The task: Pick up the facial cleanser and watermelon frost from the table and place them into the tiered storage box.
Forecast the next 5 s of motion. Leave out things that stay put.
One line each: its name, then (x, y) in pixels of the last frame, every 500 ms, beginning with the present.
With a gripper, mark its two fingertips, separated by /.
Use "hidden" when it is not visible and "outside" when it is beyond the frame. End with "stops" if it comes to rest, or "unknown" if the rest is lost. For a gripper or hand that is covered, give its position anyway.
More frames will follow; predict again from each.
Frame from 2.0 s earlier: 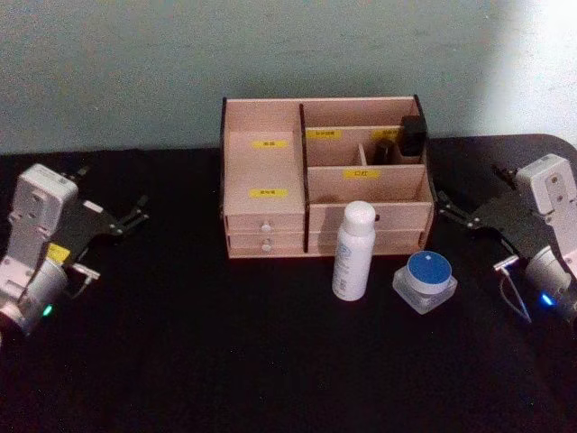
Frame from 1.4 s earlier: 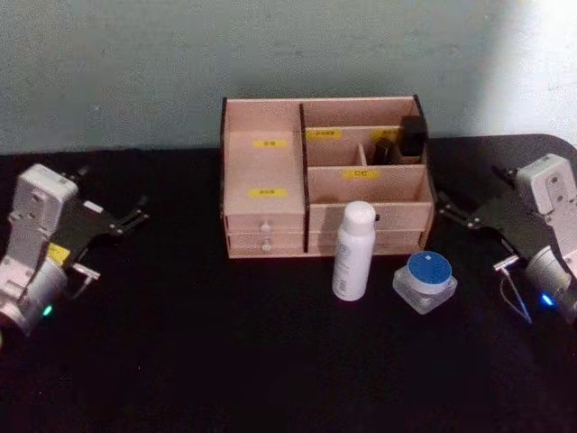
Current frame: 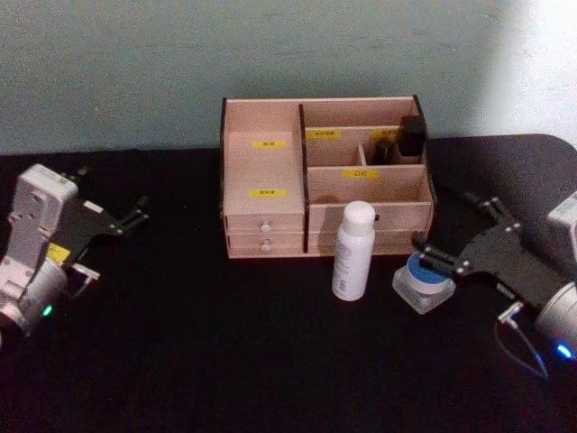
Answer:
white spray bottle: (354, 252) (354, 252) (354, 252) (354, 252) (354, 252) (354, 252) (354, 252) (354, 252) (354, 226) (362, 147) (362, 109)
robot's right gripper: (419, 233)/(468, 195) (378, 267)/(420, 227) (354, 275)/(391, 235) (342, 266)/(378, 229) (336, 258)/(372, 223) (336, 257)/(371, 223) (340, 252)/(365, 227) (342, 250)/(363, 229) (342, 231)/(363, 209) (350, 138)/(375, 121) (350, 103)/(376, 88)

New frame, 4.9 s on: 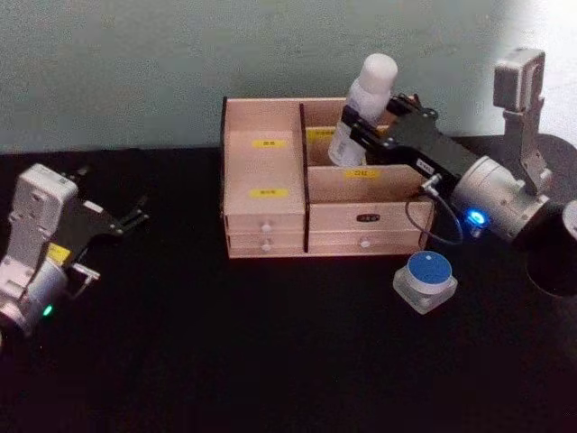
white spray bottle: (362, 110) (360, 107) (355, 110) (349, 122) (346, 135) (345, 139) stops
robot's right gripper: (349, 109)/(376, 93) (348, 100)/(375, 85) (342, 106)/(368, 93) (335, 118)/(361, 105) (332, 135)/(357, 122) (333, 138)/(357, 125) (330, 140)/(361, 123) (325, 143)/(367, 121) (347, 129)/(391, 104) (384, 173)/(428, 142) (417, 248)/(460, 217)

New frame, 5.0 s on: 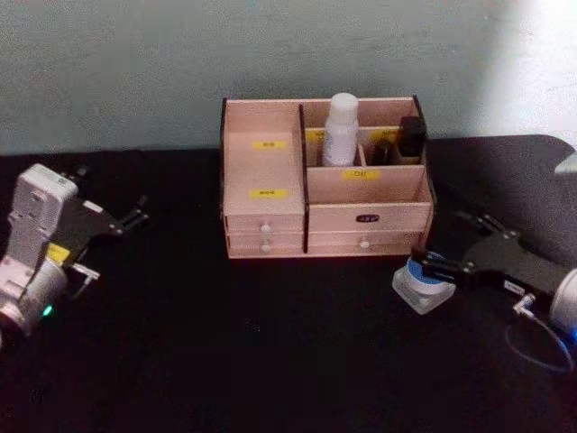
clear jar with blue lid: (426, 282) (426, 282) (426, 282) (426, 282) (426, 282) (425, 282) (424, 282) (423, 282) (416, 278) (389, 261) (353, 231)
robot's right gripper: (417, 248)/(460, 217) (420, 276)/(463, 245) (416, 285)/(457, 256) (411, 286)/(452, 257) (406, 283)/(446, 254) (406, 281)/(446, 252) (408, 279)/(443, 254) (411, 276)/(440, 256) (408, 274)/(437, 252) (382, 259)/(409, 234) (340, 230)/(366, 203)

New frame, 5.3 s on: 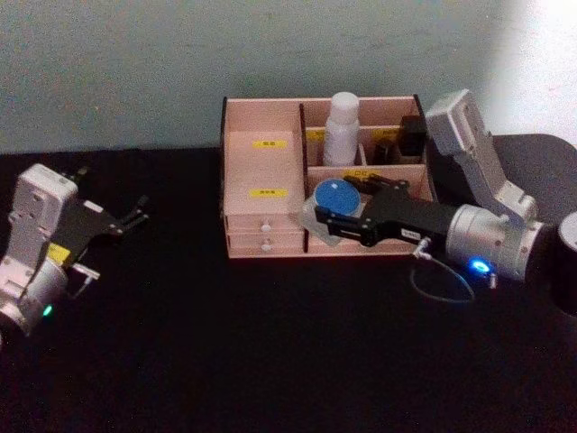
clear jar with blue lid: (331, 212) (306, 181) (288, 168) (272, 164) (266, 166) stops
robot's right gripper: (321, 209)/(347, 182) (295, 177)/(320, 150) (276, 162)/(301, 138) (260, 159)/(285, 135) (253, 159)/(279, 137) (255, 159)/(280, 137) (253, 160)/(281, 137) (250, 164)/(285, 133) (259, 141)/(297, 108) (329, 89)/(378, 59) (443, 80)/(501, 64)

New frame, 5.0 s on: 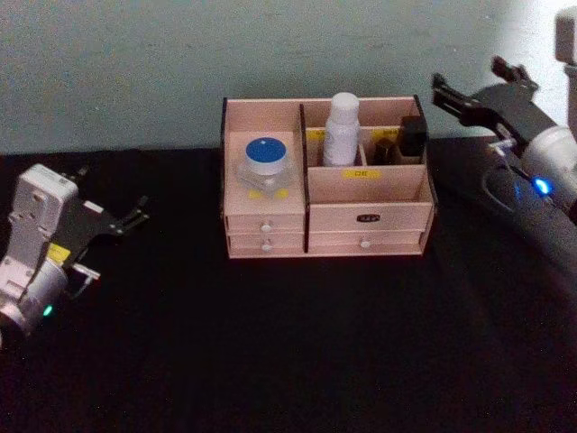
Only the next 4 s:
robot's right gripper: (443, 80)/(501, 64) (499, 140)/(558, 132) (497, 192)/(552, 187) (495, 198)/(550, 193) stops

